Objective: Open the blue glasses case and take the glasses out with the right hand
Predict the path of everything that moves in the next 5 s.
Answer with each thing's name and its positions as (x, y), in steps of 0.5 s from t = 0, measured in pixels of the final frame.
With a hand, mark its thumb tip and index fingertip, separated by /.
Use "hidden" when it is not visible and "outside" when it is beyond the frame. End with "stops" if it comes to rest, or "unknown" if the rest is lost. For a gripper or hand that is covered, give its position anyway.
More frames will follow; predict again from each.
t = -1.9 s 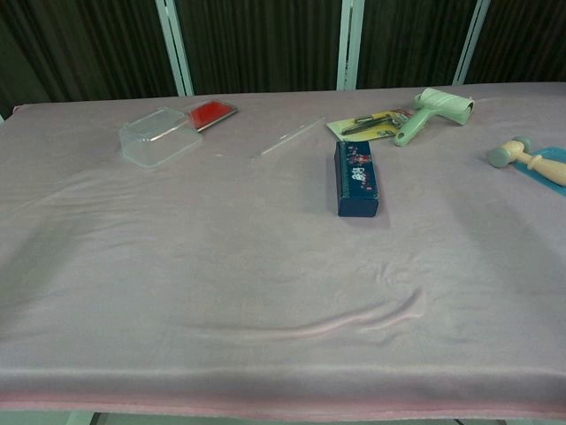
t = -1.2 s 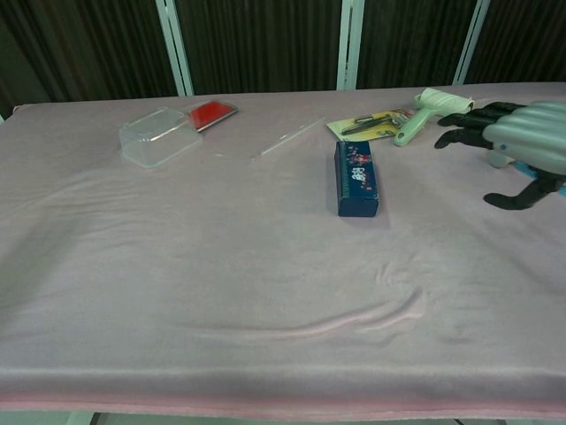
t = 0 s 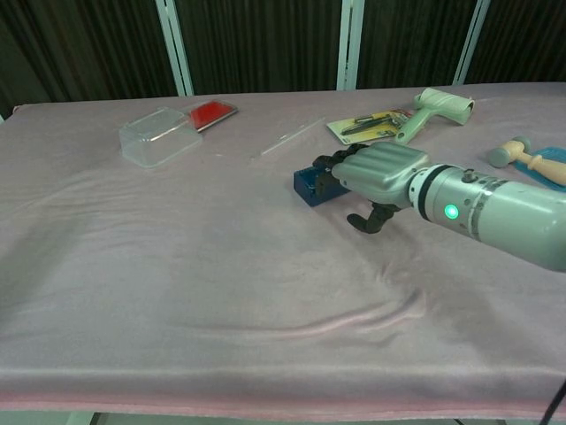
right robot hand: (348, 218)/(319, 192) (371, 203)/(337, 158) (374, 186)/(351, 153) (372, 174)/(360, 155) (369, 170)/(358, 158) (367, 161)/(361, 155) (361, 150)/(356, 143) (340, 148)/(332, 138) (337, 162)/(326, 130) (346, 167)/(327, 149) (345, 181)/(324, 168)

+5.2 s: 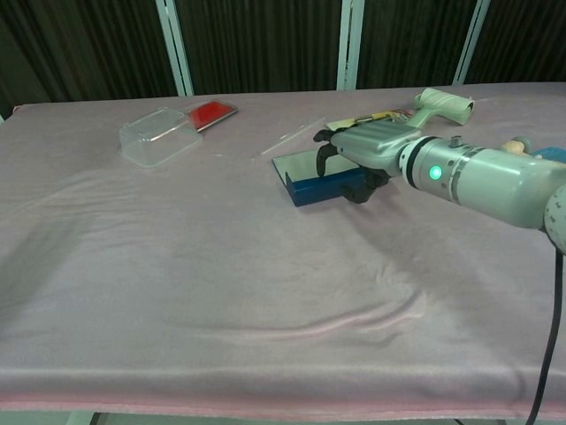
blue glasses case: (329, 174) (321, 179) (313, 182) (304, 192) (335, 213) (378, 228) (395, 220) stops
wire-framed glasses: hidden hidden hidden hidden (354, 201) (381, 208) (378, 200) stops
right robot hand: (342, 189)/(321, 175) (322, 195)/(302, 181) (303, 206)/(283, 188) (315, 224)/(292, 206) (403, 243)/(372, 223) (463, 237)/(429, 221) (447, 206)/(420, 193) (460, 191)/(426, 166) (386, 198)/(363, 173) (384, 189)/(370, 173) (382, 187)/(375, 177)

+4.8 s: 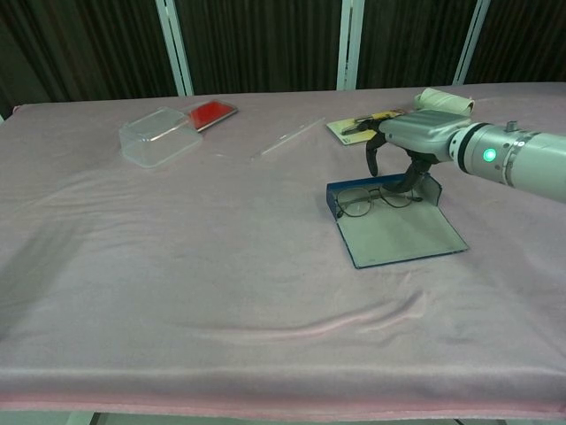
blue glasses case: (394, 219) (394, 220) (389, 209) (381, 192) (376, 188) (376, 188) (385, 186) (383, 181) (388, 173) (402, 114) (386, 172)
wire-framed glasses: (377, 198) (377, 199) (373, 186) (368, 170) (363, 166) (364, 167) (373, 166) (373, 161) (379, 152) (396, 94) (386, 167)
right robot hand: (383, 186)/(374, 175) (380, 188)/(376, 179) (376, 175)/(373, 166) (371, 157)/(369, 148) (367, 152)/(366, 142) (367, 153)/(366, 142) (375, 151)/(375, 140) (375, 146)/(375, 134) (382, 136)/(382, 125) (402, 75)/(401, 59) (390, 137)/(384, 121)

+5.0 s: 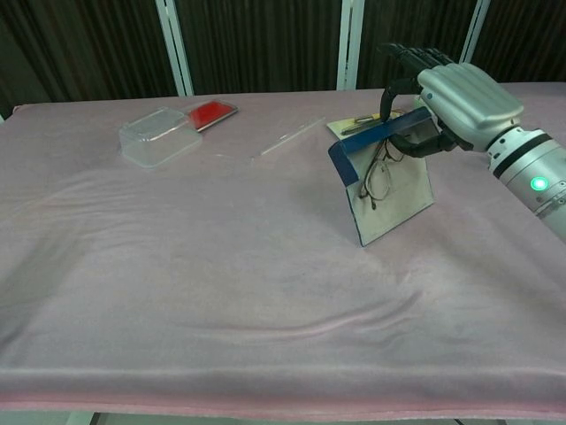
blue glasses case: (386, 172) (386, 183) (427, 168) (459, 158) (465, 162) stops
wire-framed glasses: (386, 167) (424, 220) (432, 225) (436, 228) (436, 228) (436, 228) (436, 228) (436, 228) (436, 228) (432, 226) (401, 216)
right robot hand: (390, 137)/(384, 121) (388, 150)/(382, 134) (430, 138)/(426, 123) (463, 132)/(455, 108) (454, 137)/(438, 74) (445, 161)/(430, 120) (446, 196)/(435, 186) (442, 217)/(435, 210) (437, 220)/(432, 217) (429, 220)/(427, 218) (401, 211)/(398, 209)

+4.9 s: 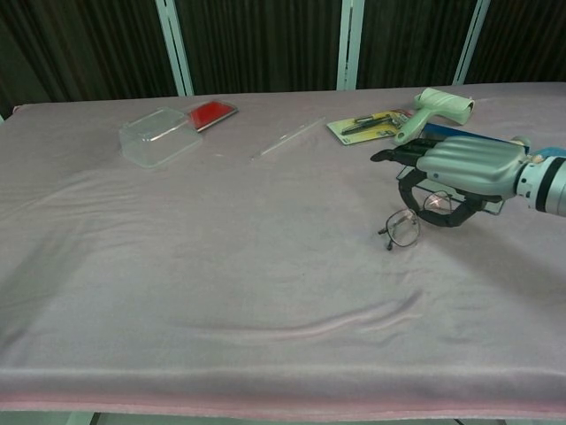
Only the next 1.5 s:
wire-framed glasses: (421, 219) (322, 206) (293, 209) (291, 209)
right robot hand: (420, 213)/(417, 212) (323, 202)/(320, 200) (289, 204)/(273, 181) (391, 176)/(356, 115)

